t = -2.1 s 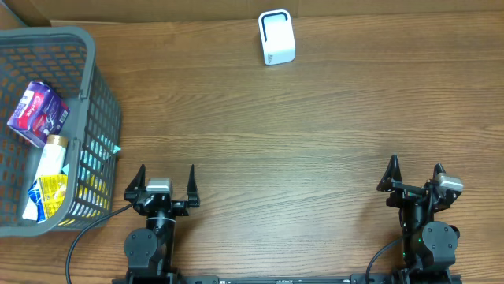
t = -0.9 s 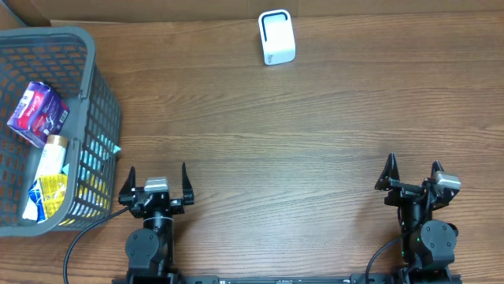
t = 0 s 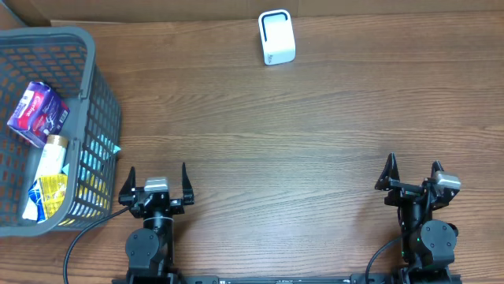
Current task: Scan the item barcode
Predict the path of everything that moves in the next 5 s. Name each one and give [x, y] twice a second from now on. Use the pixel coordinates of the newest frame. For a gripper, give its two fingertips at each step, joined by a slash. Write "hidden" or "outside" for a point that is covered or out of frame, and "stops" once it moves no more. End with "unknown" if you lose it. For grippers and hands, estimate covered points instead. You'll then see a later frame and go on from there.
teal wipes packet: [91, 155] [91, 155] [91, 155] [91, 155] [91, 155] [91, 155] [91, 155] [90, 154] [90, 151] [89, 148] [71, 121]
robot's left gripper: [135, 168]/[179, 165] [138, 167]/[182, 165] [132, 155]/[179, 154] [111, 94]/[168, 96] [15, 76]/[87, 65] [6, 141]/[54, 112] [13, 151]/[47, 117] [54, 172]/[80, 140] [74, 178]/[93, 153] [82, 161]/[82, 160] [42, 121]/[42, 120]
robot's right gripper: [392, 154]/[434, 162] [392, 154]/[434, 162] [394, 153]/[438, 159] [415, 153]/[465, 161] [418, 133]/[473, 141] [395, 126]/[446, 131] [388, 130]/[436, 133] stops

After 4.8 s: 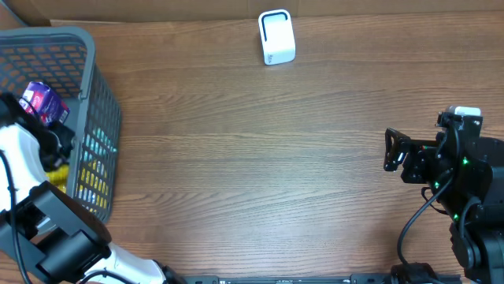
teal wipes packet: [89, 147] [43, 83] [141, 83] [235, 110] [272, 139] [287, 151] stops
robot's left gripper: [70, 148]/[70, 147] [10, 85]/[10, 85] [123, 54]/[123, 54] [234, 110]/[235, 110] [269, 142]/[274, 141] [249, 143]/[283, 137] [172, 64]/[216, 61] outside/[25, 61] [6, 107]/[45, 85] [1, 101]/[42, 82] [1, 96]/[44, 76]
robot's right gripper: [387, 131]/[436, 134] [386, 131]/[434, 133] [382, 129]/[429, 132] [381, 129]/[428, 132] [378, 129]/[424, 132] [378, 128]/[424, 132] [378, 130]/[423, 133] stops

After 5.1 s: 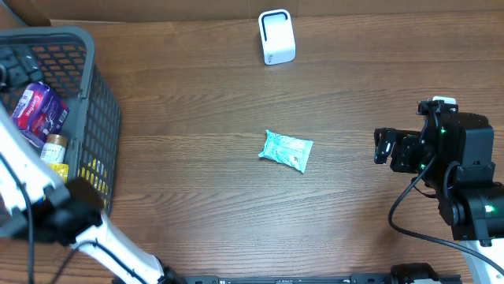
grey plastic basket: [49, 130] [49, 130] [49, 130] [49, 130] [46, 126] [38, 127] [34, 130] stops
purple Carefree pack: [38, 114] [38, 114] [38, 114] [38, 114] [32, 112] [21, 116] [17, 122] stops
robot's left gripper: outside/[32, 70] outside outside/[17, 102] outside/[31, 111] [10, 115]/[52, 99] [16, 109]/[59, 93] [0, 99]/[47, 79] outside/[43, 71] [41, 154]/[91, 126] outside/[43, 133] [4, 177]/[38, 140]
robot's right gripper: [376, 133]/[421, 136] [374, 135]/[418, 139] [373, 138]/[417, 141] [371, 138]/[416, 142] [369, 139]/[413, 142] [369, 139]/[413, 142] [369, 139]/[412, 142] [367, 140]/[410, 143] [365, 140]/[408, 143] [362, 140]/[403, 143] [361, 142]/[403, 145]

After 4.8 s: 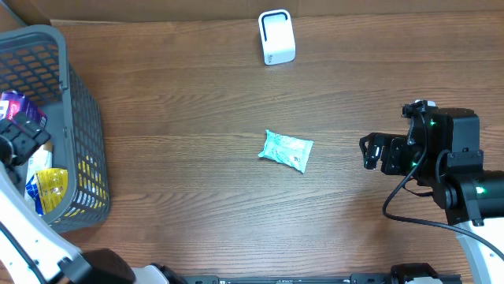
yellow and blue snack bag: [63, 187] [63, 187] [63, 187] [63, 187] [62, 190] [61, 193] [64, 189] [67, 184] [69, 183] [73, 183] [73, 179]
robot's left gripper: outside/[37, 137] [27, 183]/[57, 149] [49, 200]/[73, 166] [52, 210]/[71, 175] [57, 213]/[74, 178] [65, 196]/[66, 196] [68, 195]/[81, 172] [66, 185]/[90, 156] [66, 181]/[92, 154] [76, 187]/[96, 155] [69, 190]/[80, 153]

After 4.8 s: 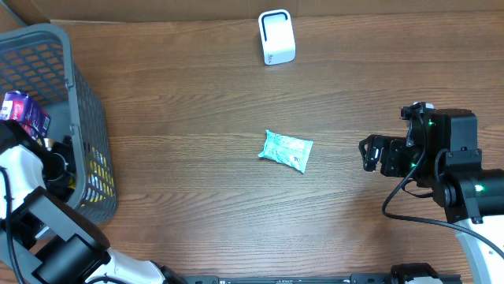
yellow and blue snack bag: [73, 178] [73, 179] [73, 180] [67, 174] [62, 144] [72, 144] [72, 144] [72, 144] [72, 138] [72, 130] [72, 129]
robot's left gripper: [72, 189]/[86, 153] [69, 175]/[87, 142] [78, 176]/[96, 151] [89, 165]/[89, 165] [37, 116]/[37, 116] [18, 102]/[18, 102] [36, 147]/[62, 113] [67, 165]/[82, 133] [70, 166]/[80, 132] [76, 150]/[76, 149] [73, 151]/[83, 123]

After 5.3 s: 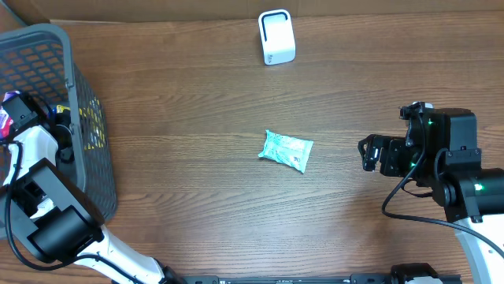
yellow and blue snack bag: [72, 127] [74, 139] [75, 151] [74, 151] [75, 149] [80, 139] [81, 110] [81, 81] [109, 86] [156, 114] [203, 143]
robot's left gripper: [73, 150]/[85, 126] [76, 171]/[91, 147] [78, 190]/[100, 160] [77, 179]/[92, 158] [84, 167]/[84, 167] [75, 144]/[75, 144] [49, 120]/[49, 120] [13, 78]/[13, 78] [157, 68]/[157, 68] [225, 109]/[226, 109] [183, 92]/[205, 89]

